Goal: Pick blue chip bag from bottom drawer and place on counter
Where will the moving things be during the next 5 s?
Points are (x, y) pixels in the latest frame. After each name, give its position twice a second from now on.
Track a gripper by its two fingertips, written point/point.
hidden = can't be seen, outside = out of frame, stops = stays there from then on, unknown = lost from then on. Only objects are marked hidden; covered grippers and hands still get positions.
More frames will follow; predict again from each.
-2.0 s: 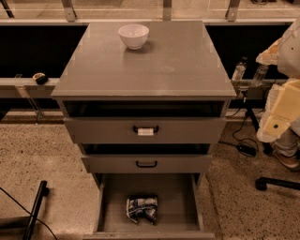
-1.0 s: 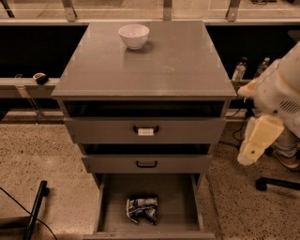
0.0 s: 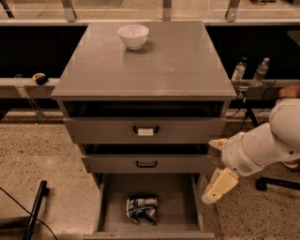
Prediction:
robot gripper: (209, 143)/(205, 201) (199, 163)/(191, 214) (197, 172)/(189, 222) (191, 170)/(183, 220) (159, 168)/(150, 214) (156, 172)/(148, 216) (154, 176)/(143, 217) (153, 182)/(142, 223) (152, 184)/(141, 225) (152, 187)/(142, 222) (151, 191)/(142, 219)

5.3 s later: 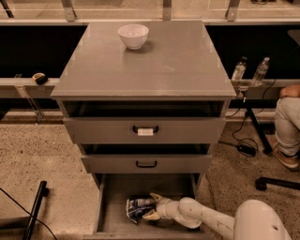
blue chip bag: (142, 210) (144, 208) (146, 206) (151, 203) (158, 199) (153, 202) (150, 204) (144, 203) (132, 200) (120, 197) (120, 181)
robot gripper: (150, 194)/(143, 217) (152, 195)/(146, 214) (153, 196)/(148, 211) (157, 195)/(153, 208) (164, 187)/(162, 203) (159, 189)/(159, 207) (155, 190)/(157, 209) (150, 189)/(153, 208) (138, 182)/(144, 203) (126, 176)/(136, 198) (127, 159)/(137, 182)

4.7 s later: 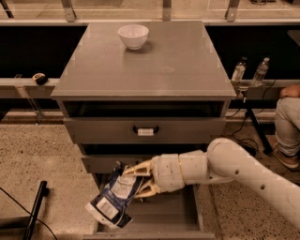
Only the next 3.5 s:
blue chip bag: (116, 196) (122, 173) (129, 150) (136, 124) (146, 92) (155, 59) (154, 43) (152, 68)
robot gripper: (122, 173)/(133, 196) (130, 152)/(139, 175) (138, 130)/(145, 154) (146, 105)/(152, 129) (157, 75)/(157, 98) (168, 44)/(163, 66) (167, 27)/(162, 47) (169, 23)/(159, 54)

